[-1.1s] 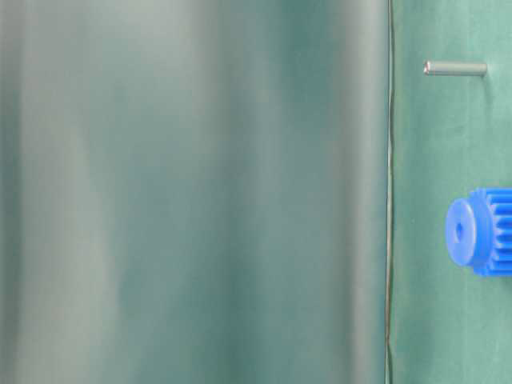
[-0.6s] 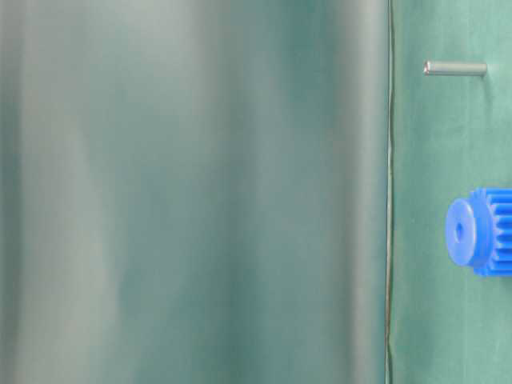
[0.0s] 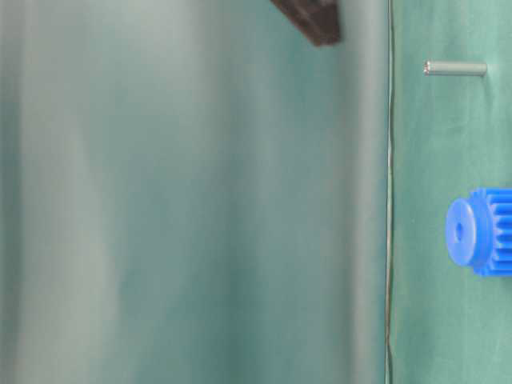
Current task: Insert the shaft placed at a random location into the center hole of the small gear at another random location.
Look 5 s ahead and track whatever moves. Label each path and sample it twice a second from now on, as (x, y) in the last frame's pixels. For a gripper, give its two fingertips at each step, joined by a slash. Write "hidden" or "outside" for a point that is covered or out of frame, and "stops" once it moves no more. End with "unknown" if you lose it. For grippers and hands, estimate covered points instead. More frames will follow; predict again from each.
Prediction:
silver metal shaft: (455, 69) (455, 69) (455, 69) (453, 68) (424, 67) (384, 66) (379, 85) (377, 140) (382, 211) (395, 237) (405, 236)
black robot gripper: (334, 40)/(319, 42) (415, 71)/(393, 66) (431, 77)/(419, 73) (428, 76)/(424, 74) (398, 75)/(394, 73) (358, 74)/(354, 73) (353, 93)/(349, 91) (350, 148)/(346, 145) (354, 220)/(351, 217) (367, 247)/(363, 243) (378, 246)/(374, 242)

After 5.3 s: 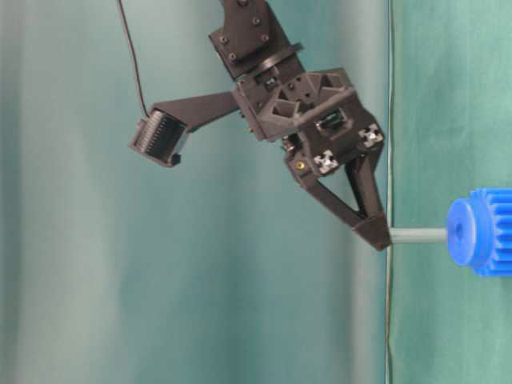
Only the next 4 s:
silver metal shaft: (412, 235) (446, 234) (481, 233) hidden hidden hidden hidden (483, 232) (483, 232)
black robot gripper: (385, 246)/(381, 242) (420, 246)/(415, 242) (453, 244)/(449, 240) (456, 248)/(446, 238) (458, 251)/(443, 236) (460, 255)/(441, 234) (393, 252)/(376, 227) (353, 227)/(336, 205) (354, 190)/(337, 178)

